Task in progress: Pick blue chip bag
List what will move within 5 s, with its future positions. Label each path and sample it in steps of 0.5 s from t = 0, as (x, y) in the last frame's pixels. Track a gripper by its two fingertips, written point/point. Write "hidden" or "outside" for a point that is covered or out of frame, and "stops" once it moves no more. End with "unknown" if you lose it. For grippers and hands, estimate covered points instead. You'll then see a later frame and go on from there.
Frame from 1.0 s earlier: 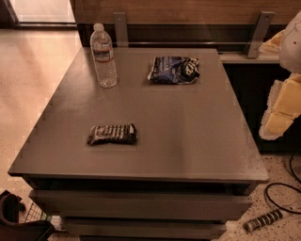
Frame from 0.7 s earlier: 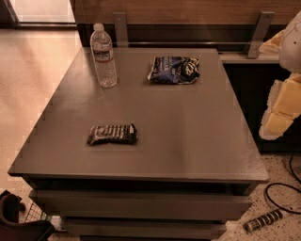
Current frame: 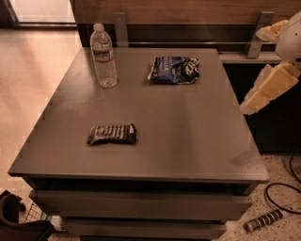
blue chip bag: (174, 70) (174, 70) (174, 70) (174, 70) (174, 70) (174, 70) (173, 70) (167, 70) (167, 69) (167, 68) (168, 65)
robot gripper: (245, 110)/(258, 33) (230, 96)/(250, 23) (218, 89)/(241, 24) (201, 81)/(227, 28) (183, 76)/(213, 35) (174, 75)/(202, 40) (160, 81)/(185, 51) (155, 81)/(171, 60) (155, 78)/(166, 64) (157, 76)/(164, 65) (158, 72)/(165, 63)

